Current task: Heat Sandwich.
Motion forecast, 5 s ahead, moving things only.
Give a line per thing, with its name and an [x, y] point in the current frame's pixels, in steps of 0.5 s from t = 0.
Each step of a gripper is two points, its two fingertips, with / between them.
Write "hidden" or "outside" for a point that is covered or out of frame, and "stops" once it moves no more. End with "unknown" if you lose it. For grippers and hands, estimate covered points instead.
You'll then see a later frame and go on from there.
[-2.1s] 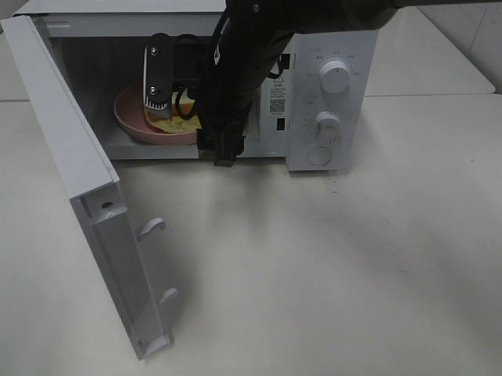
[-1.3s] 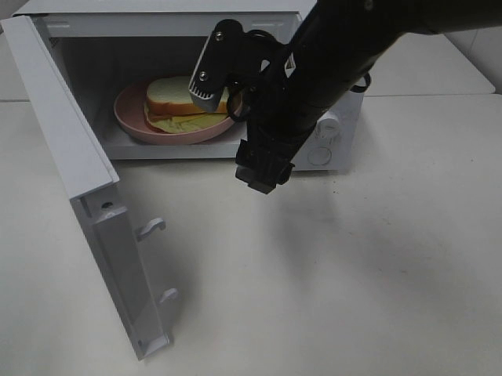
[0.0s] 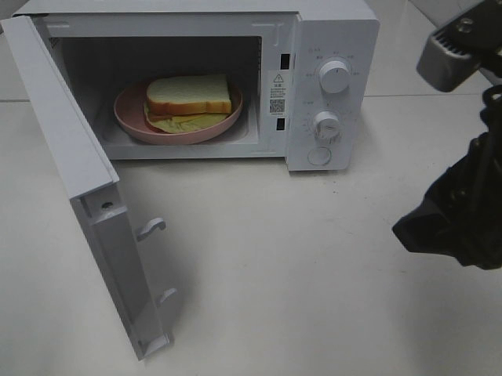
right gripper: [402, 240]/[394, 228] [460, 263]/[454, 251] outside outside outside outside outside outside outside outside outside

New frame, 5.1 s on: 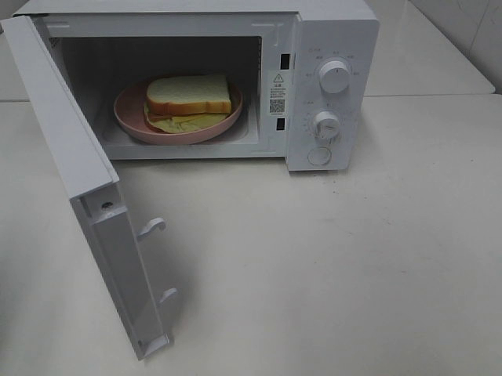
white microwave door: [85, 179] [85, 179] [85, 179] [85, 179] [110, 164] [151, 124] [161, 102] [160, 98] stops
left gripper: outside outside outside outside [47, 114]/[54, 123] [116, 96]/[125, 102] [174, 71]/[183, 74] [210, 58]/[220, 60] [239, 57]/[248, 59] [256, 56]/[265, 57] [257, 56]/[267, 57]

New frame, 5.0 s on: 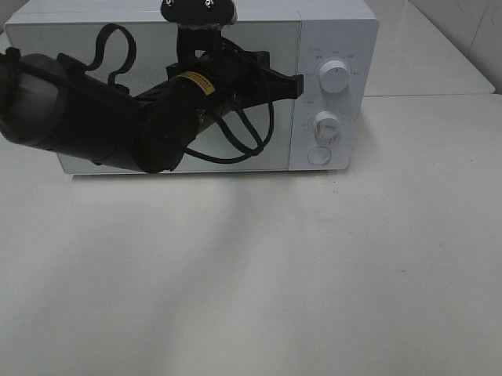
left gripper: [257, 56]/[267, 57] [233, 67]/[242, 68] [240, 115]/[249, 117] [248, 163]/[256, 165] [217, 209]/[225, 210] [107, 187]/[114, 182] outside outside outside outside outside

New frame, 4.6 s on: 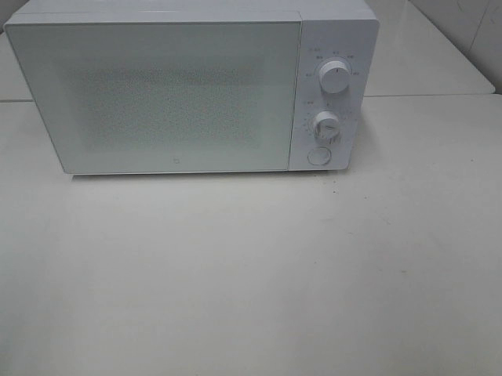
right gripper: outside outside outside outside outside outside outside outside [437, 89]/[440, 76] [395, 102]/[400, 89] [361, 121]/[366, 110]

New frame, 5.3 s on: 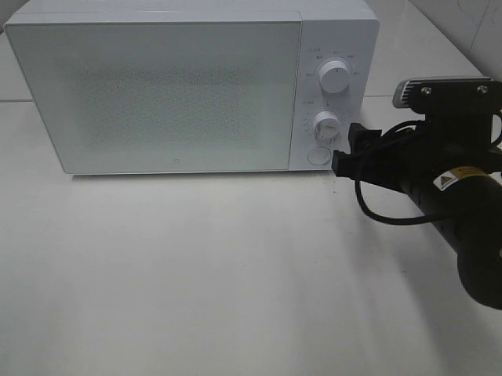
right gripper: [350, 136]/[355, 126] [342, 145]/[348, 137] [333, 153]/[341, 146] [314, 136]/[344, 132] [299, 123]/[346, 121] [293, 121]/[350, 120] [312, 123]/[340, 123] [315, 122]/[338, 125] [317, 120]/[336, 129] [320, 116]/[333, 133] [328, 114]/[325, 136]

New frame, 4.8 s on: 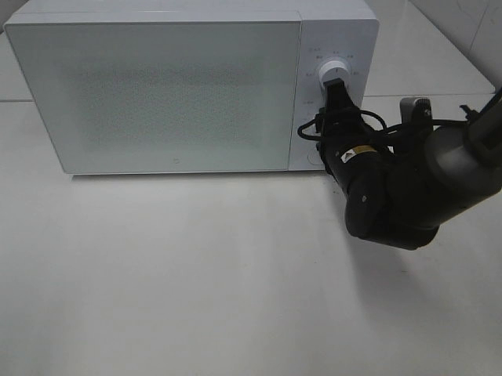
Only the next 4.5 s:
right gripper: [325, 114]/[328, 136] [332, 114]/[322, 136] [333, 114]/[321, 135] [333, 114]/[321, 135] [324, 100]/[308, 157] [321, 97]/[308, 164] [313, 114]/[314, 175] [297, 135]/[297, 172] [295, 213]/[291, 215] [347, 289]/[341, 275]

